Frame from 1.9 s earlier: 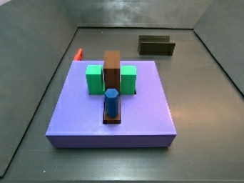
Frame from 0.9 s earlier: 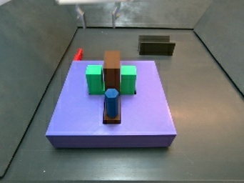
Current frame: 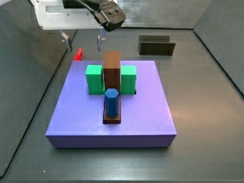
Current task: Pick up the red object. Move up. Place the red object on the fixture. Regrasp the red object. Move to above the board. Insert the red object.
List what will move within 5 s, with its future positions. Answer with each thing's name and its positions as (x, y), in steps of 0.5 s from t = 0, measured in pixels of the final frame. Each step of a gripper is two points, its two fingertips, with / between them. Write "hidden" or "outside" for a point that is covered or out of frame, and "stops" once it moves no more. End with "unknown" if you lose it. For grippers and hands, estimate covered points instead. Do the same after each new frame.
gripper: (99, 50)/(71, 51) (95, 52)/(68, 52) (90, 55)/(63, 54) (90, 56)/(63, 55) (89, 57)/(63, 56) (89, 58)/(62, 58) (88, 61)/(62, 62) (92, 62)/(67, 64) (90, 63)/(65, 63) stops

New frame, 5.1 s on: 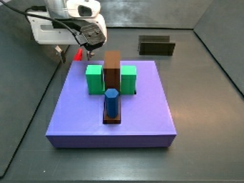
red peg: (78, 56) (78, 56) (78, 56) (78, 56) (78, 56) (79, 57) (79, 57) (78, 57) (77, 54) (78, 43) (90, 38)
gripper: (89, 63)/(64, 63) (89, 64)/(64, 63) (89, 63)/(64, 62) (89, 63)/(65, 62) (91, 65)/(66, 65) (84, 66)/(73, 66) (84, 65)/(73, 65) (82, 65)/(72, 65) (82, 63)/(71, 62) (79, 50)/(67, 50) (93, 45)/(81, 45)

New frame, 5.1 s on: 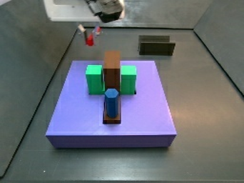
red peg: (93, 37) (107, 34) (121, 30) (134, 24) (142, 20) (147, 22) (153, 31) (160, 35) (161, 38) stops
gripper: (96, 44)/(85, 44) (112, 39)/(100, 39) (128, 34)/(115, 33) (142, 25)/(128, 24) (149, 20)/(136, 19) (155, 23)/(143, 22) (161, 31)/(149, 30) (168, 38)/(157, 37) (167, 40)/(156, 40) stops

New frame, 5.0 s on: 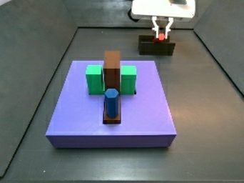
gripper: (166, 39)/(155, 39) (173, 40)/(148, 39) (181, 25)/(155, 25) (186, 14)/(159, 15) (186, 13)/(159, 15) (184, 10)/(157, 13) (186, 7)/(158, 11) (188, 10)/(159, 12) (180, 25)/(154, 25) (174, 36)/(149, 35) (171, 41)/(148, 40)

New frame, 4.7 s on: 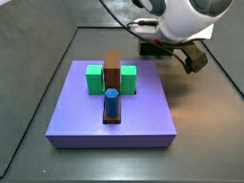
red peg: (158, 39) (159, 39) (160, 38) (161, 38) (165, 25) (167, 18) hidden hidden hidden hidden hidden
gripper: (172, 40)/(148, 39) (167, 41)/(152, 40) (166, 40)/(155, 39) (166, 40)/(155, 39) (167, 39)/(157, 38) (177, 2)/(164, 1) outside outside outside outside outside

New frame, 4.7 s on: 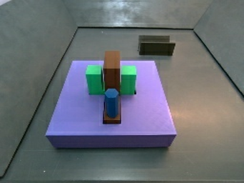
red peg: hidden hidden hidden (118, 27) (117, 38) (115, 42) (113, 44) (111, 45) (112, 47) (115, 50) (115, 52)
gripper: outside outside outside (126, 22)/(109, 22) (125, 33)/(108, 33) (124, 36)/(108, 36) (121, 38)/(105, 38) (118, 41)/(102, 40) (120, 43)/(104, 42) (123, 46)/(107, 45) (123, 48)/(107, 47)

